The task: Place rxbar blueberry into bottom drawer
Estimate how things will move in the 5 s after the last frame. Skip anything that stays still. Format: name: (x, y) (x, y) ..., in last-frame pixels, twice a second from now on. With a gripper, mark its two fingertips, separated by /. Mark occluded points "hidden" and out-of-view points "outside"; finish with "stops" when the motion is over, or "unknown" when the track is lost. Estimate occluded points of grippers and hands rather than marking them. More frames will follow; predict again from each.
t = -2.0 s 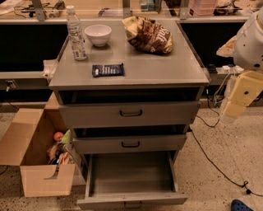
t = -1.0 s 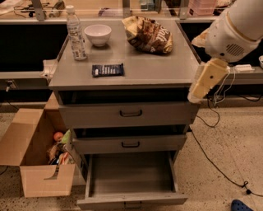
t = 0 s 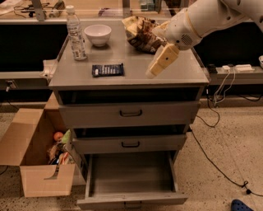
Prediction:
dark blue rxbar blueberry snack bar: (108, 70) (108, 70) (108, 70) (108, 70) (108, 70) (108, 70) (108, 70) (111, 61) (115, 46) (123, 41) (126, 54)
white robot gripper with yellow fingers: (149, 76)/(152, 31) (138, 77)/(143, 38) (127, 78)/(135, 45) (118, 79)/(129, 50) (113, 78)/(125, 51) (109, 76)/(120, 53) (104, 75)/(113, 57) (106, 65)/(111, 52) (108, 49)/(112, 37) (116, 46)/(121, 31) (118, 60)/(122, 43)

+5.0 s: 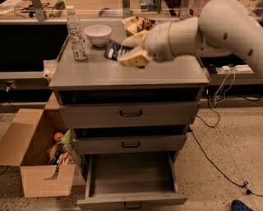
dark blue rxbar blueberry snack bar: (126, 54) (132, 72) (138, 90) (141, 110) (140, 135) (139, 152) (138, 156) (139, 159) (138, 168) (137, 176) (136, 181)
white robot gripper with yellow fingers: (118, 60)/(122, 43) (124, 78)/(128, 61) (130, 97)/(133, 79) (134, 117)/(137, 100) (133, 140)/(138, 126) (132, 156)/(139, 144) (131, 160)/(138, 147) (132, 162)/(139, 150) (132, 170)/(138, 160) (131, 177)/(138, 169) (130, 182)/(136, 174)

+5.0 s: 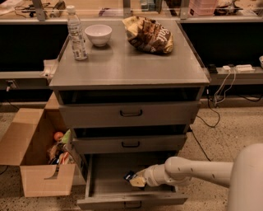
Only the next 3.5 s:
dark blue rxbar blueberry snack bar: (136, 181) (134, 182) (135, 182) (139, 180) (143, 179) (145, 177) (145, 177) (147, 183)
white robot gripper with yellow fingers: (130, 182)/(136, 174) (129, 183)/(136, 175) (129, 183)/(136, 175) (134, 182)/(140, 174) (138, 181)/(145, 174) (140, 179)/(146, 171) (140, 179)/(146, 171) (138, 181)/(146, 169)

